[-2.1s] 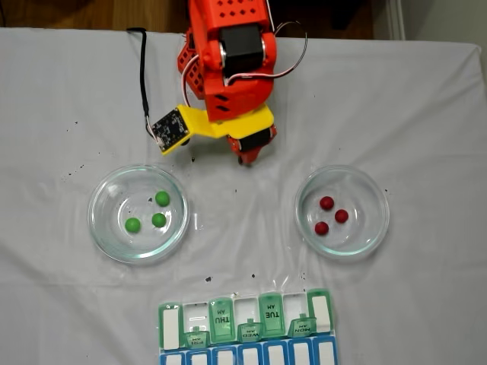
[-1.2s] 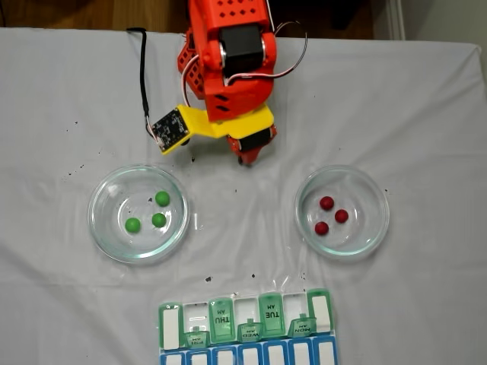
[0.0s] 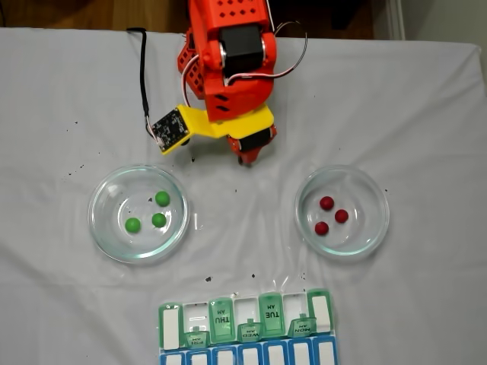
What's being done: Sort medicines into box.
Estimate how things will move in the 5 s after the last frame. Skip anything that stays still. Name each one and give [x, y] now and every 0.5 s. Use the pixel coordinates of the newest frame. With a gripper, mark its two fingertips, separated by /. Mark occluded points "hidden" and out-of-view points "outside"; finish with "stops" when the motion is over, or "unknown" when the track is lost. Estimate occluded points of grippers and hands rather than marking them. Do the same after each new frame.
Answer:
gripper: [237, 158]/[237, 158] [237, 158]/[237, 158] [237, 158]/[237, 158] [237, 158]/[237, 158] [266, 169]/[266, 169] [322, 179]/[322, 179] [352, 171]/[352, 171] [352, 200]/[352, 200] [354, 209]/[360, 212] [335, 218]/[346, 224] [331, 214]/[347, 225]

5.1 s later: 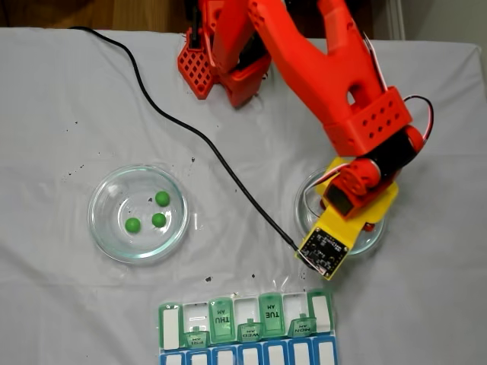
gripper: [333, 214]/[349, 225] [338, 211]/[355, 223] [336, 213]/[351, 223] [337, 217]/[352, 227] [335, 216]/[342, 221] [342, 215]/[349, 221] [298, 283]/[305, 291] [291, 295]/[297, 303] [292, 297]/[298, 305] [289, 297]/[295, 305] [288, 300]/[300, 317]

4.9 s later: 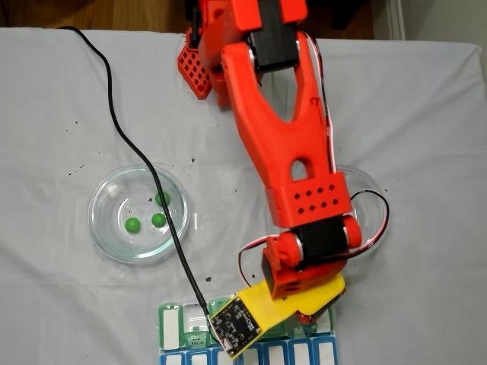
gripper: [288, 300]/[297, 313] [289, 298]/[302, 316] [337, 225]/[337, 225] [328, 198]/[341, 207] [319, 195]/[339, 208] [315, 195]/[335, 209] [311, 188]/[330, 201] [312, 185]/[325, 194] [316, 186]/[323, 190] [326, 237]/[333, 243] [260, 305]/[267, 313]

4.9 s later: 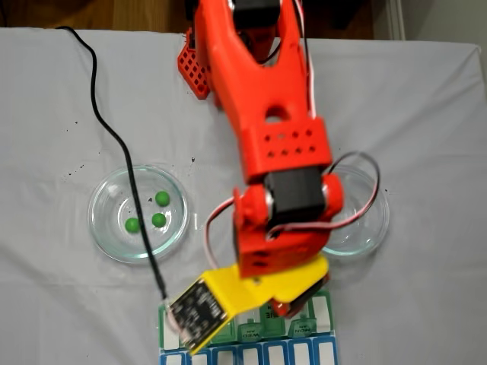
gripper: [271, 299]/[278, 307] [234, 309]/[242, 316] [242, 309]/[250, 315] [246, 326]/[254, 332] [245, 318]/[259, 329] [281, 286]/[281, 287] [318, 208]/[329, 215] [319, 214]/[342, 224] [314, 226]/[334, 235] [312, 233]/[322, 237] [313, 200]/[320, 203]

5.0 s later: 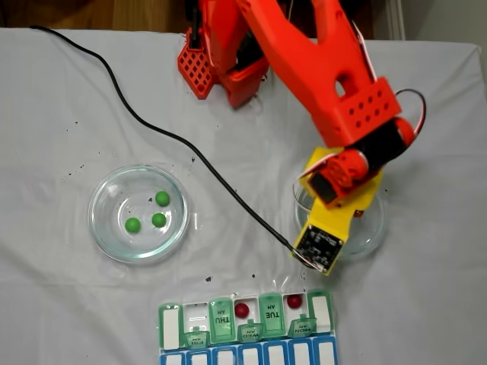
gripper: [313, 200]/[320, 203] [301, 235]/[309, 242] [217, 262]/[222, 269] [190, 296]/[195, 304] [189, 313]/[193, 321] [189, 315]/[199, 334] [178, 292]/[178, 293] [145, 215]/[145, 215] [136, 182]/[145, 187] [141, 198]/[162, 210] [160, 193]/[179, 205]

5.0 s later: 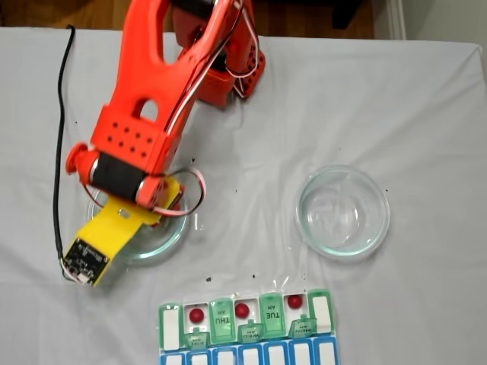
gripper: [160, 193]/[179, 205] [166, 182]/[180, 192] [168, 184]/[175, 190] [147, 230]/[154, 238] [257, 275]/[263, 284] [292, 292]/[298, 300] [296, 309]/[301, 318] [298, 318]/[304, 327] [294, 310]/[302, 321] [236, 262]/[236, 262] [162, 234]/[162, 234]

